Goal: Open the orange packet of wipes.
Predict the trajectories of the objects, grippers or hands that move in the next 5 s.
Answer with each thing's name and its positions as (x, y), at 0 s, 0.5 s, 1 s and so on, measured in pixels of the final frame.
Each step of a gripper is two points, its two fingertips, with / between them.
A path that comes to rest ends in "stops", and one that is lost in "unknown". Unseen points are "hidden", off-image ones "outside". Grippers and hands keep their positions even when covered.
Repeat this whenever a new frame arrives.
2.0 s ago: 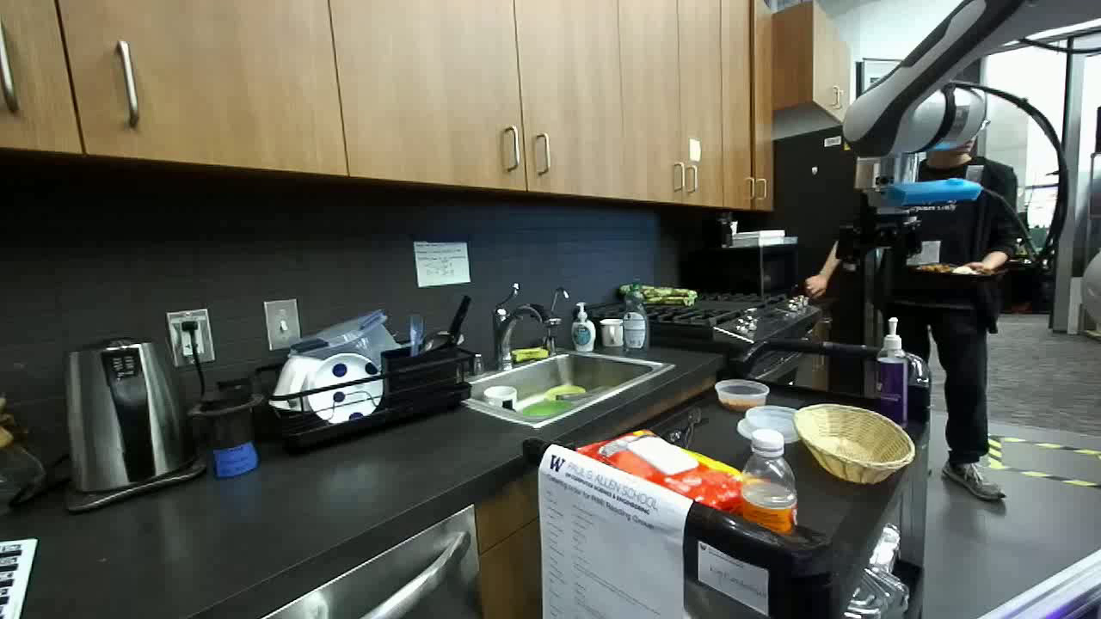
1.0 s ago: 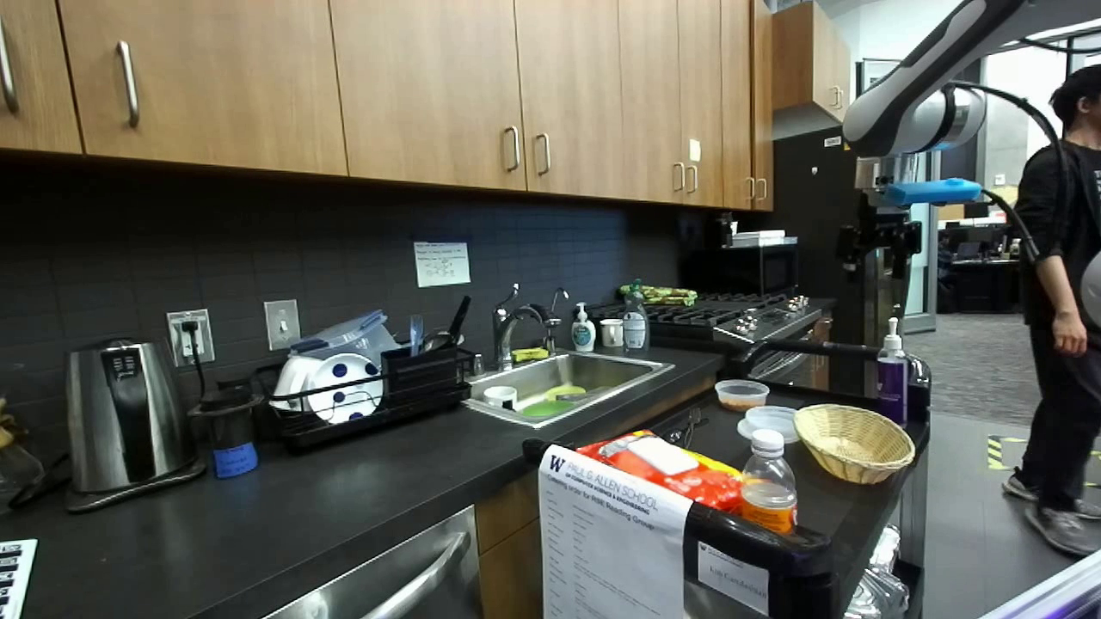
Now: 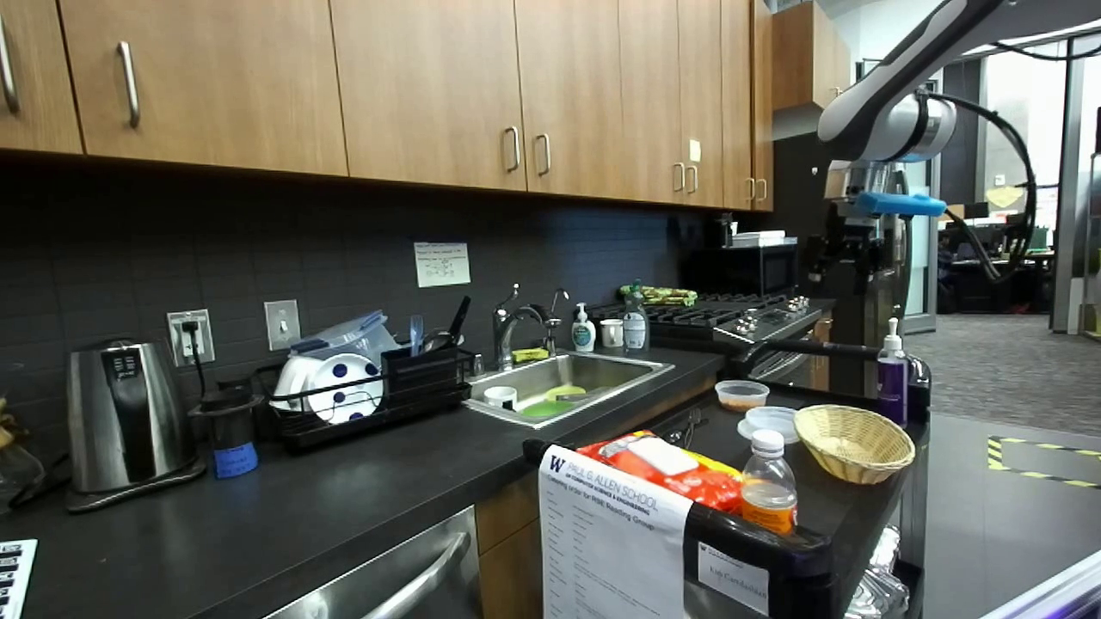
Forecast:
gripper: (858, 296)/(818, 296) (814, 314)/(779, 309) (767, 344)/(733, 335) (732, 379)/(697, 367) (709, 404)/(673, 389) (699, 425)/(661, 407) (699, 443)/(663, 426) (684, 444)/(650, 426) (679, 448)/(645, 428) (677, 437)/(646, 417) (687, 444)/(656, 423)

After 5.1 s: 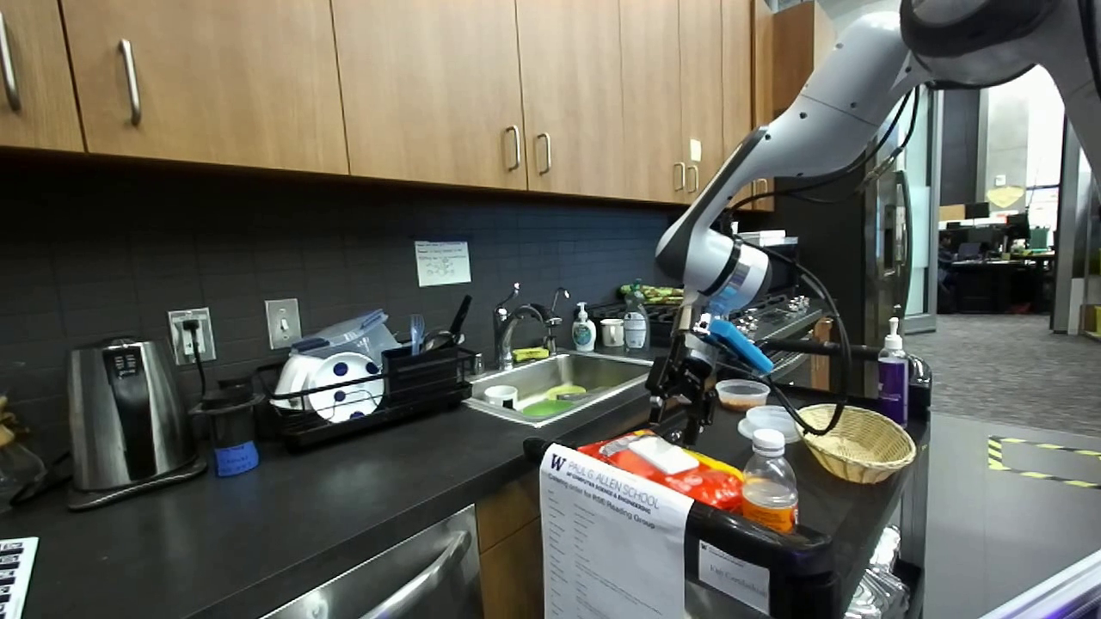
gripper: (687, 445)/(656, 425) (687, 454)/(656, 433) (680, 450)/(650, 429) (674, 450)/(660, 441) (670, 445)/(670, 445) (671, 447)/(671, 446) (667, 440)/(667, 439) (658, 432)/(658, 431) (653, 435)/(653, 435) (675, 457)/(664, 454) (684, 451)/(659, 443)

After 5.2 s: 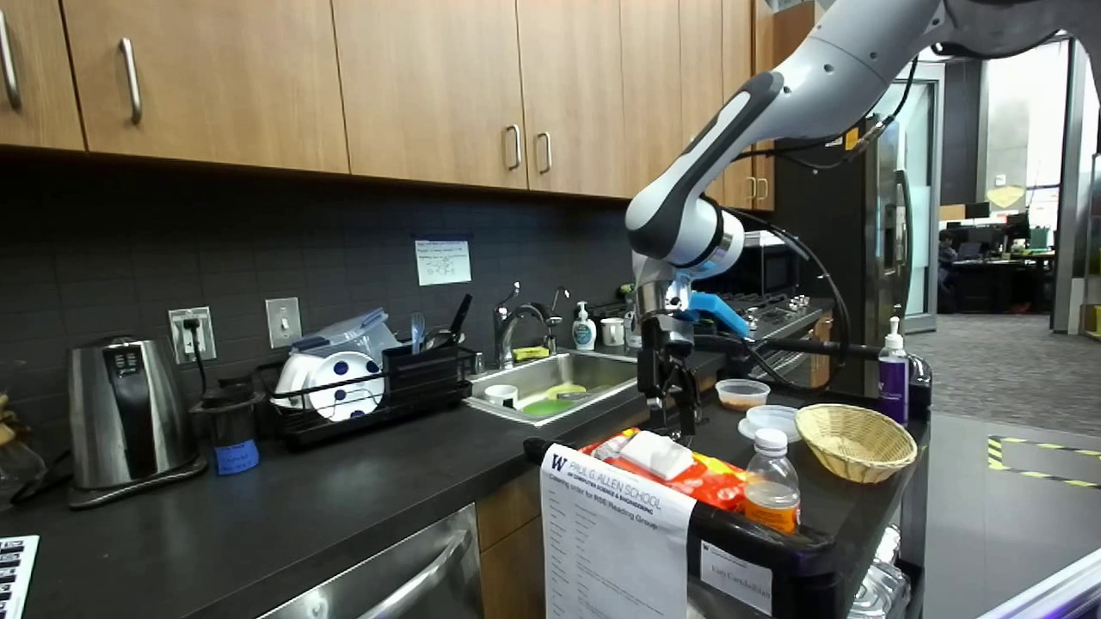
gripper: (688, 436)/(662, 430) (701, 417)/(678, 419) (700, 423)/(680, 431) (694, 433)/(687, 436) (693, 444)/(693, 444) (684, 450)/(683, 450) (677, 449)/(677, 449) (667, 449)/(667, 449) (662, 458)/(662, 459) (659, 466)/(659, 466) (652, 478)/(652, 478)

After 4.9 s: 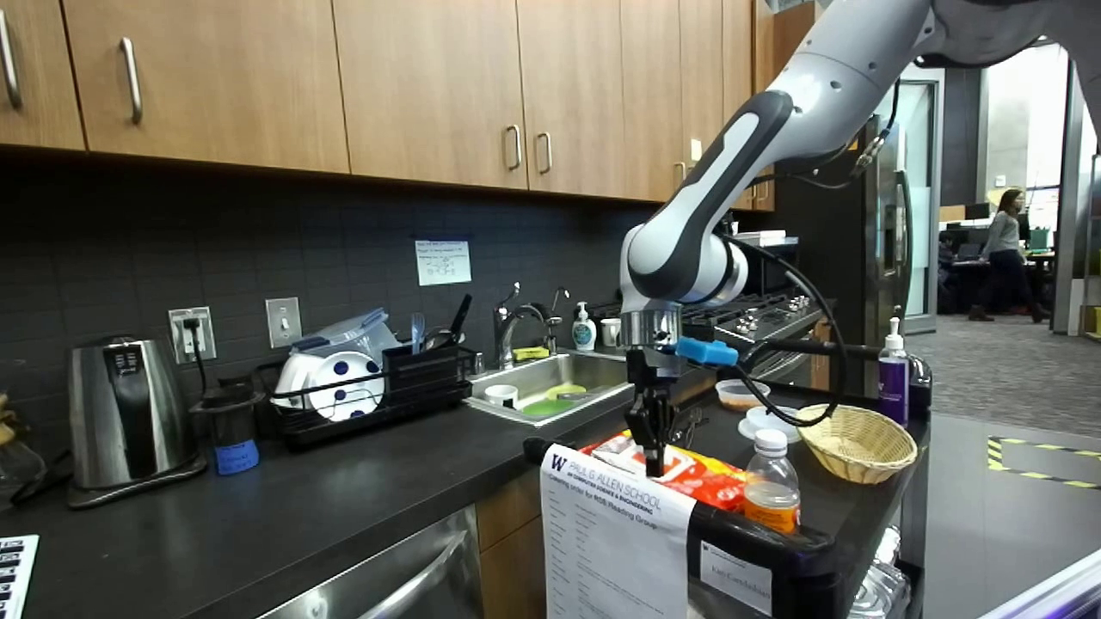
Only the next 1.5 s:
gripper: (656, 475)/(655, 475) (644, 482)/(644, 482) (641, 478)/(641, 478) (632, 425)/(632, 425)

